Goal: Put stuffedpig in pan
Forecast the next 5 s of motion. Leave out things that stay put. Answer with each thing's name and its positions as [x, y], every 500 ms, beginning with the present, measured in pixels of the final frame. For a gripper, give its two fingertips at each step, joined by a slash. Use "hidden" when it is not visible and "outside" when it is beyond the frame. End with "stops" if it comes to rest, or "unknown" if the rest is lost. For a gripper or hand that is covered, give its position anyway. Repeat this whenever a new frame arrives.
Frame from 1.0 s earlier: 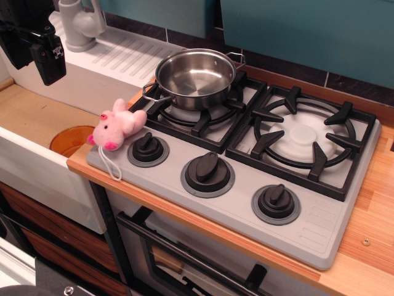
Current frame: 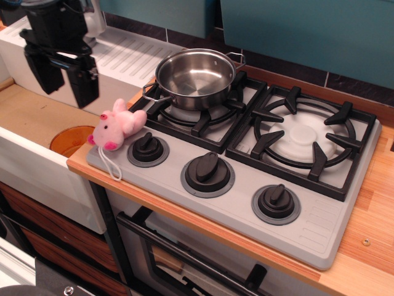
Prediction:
pink stuffed pig: [117, 126] [117, 126] [117, 126] [112, 124] [105, 122] [102, 101] [111, 83] [132, 86] [143, 73] [155, 54] [172, 32]
black robot gripper: [53, 90]/[89, 104] [72, 107]/[110, 121] [84, 121]/[121, 136] [86, 136]/[116, 148] [80, 138]/[105, 147] [79, 119]/[105, 124] [87, 104]/[117, 109] [108, 107]/[138, 112] [120, 96]/[150, 100] [134, 77]/[161, 78] [150, 54]/[177, 54]

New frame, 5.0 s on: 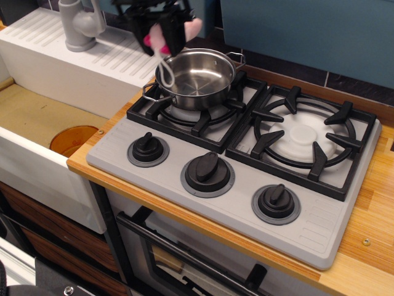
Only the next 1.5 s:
pink stuffed pig: [172, 32] [179, 33] [188, 73] [188, 72]
black robot gripper: [150, 54]/[177, 54] [151, 44]/[185, 45] [144, 43]/[181, 48] [131, 44]/[168, 52]

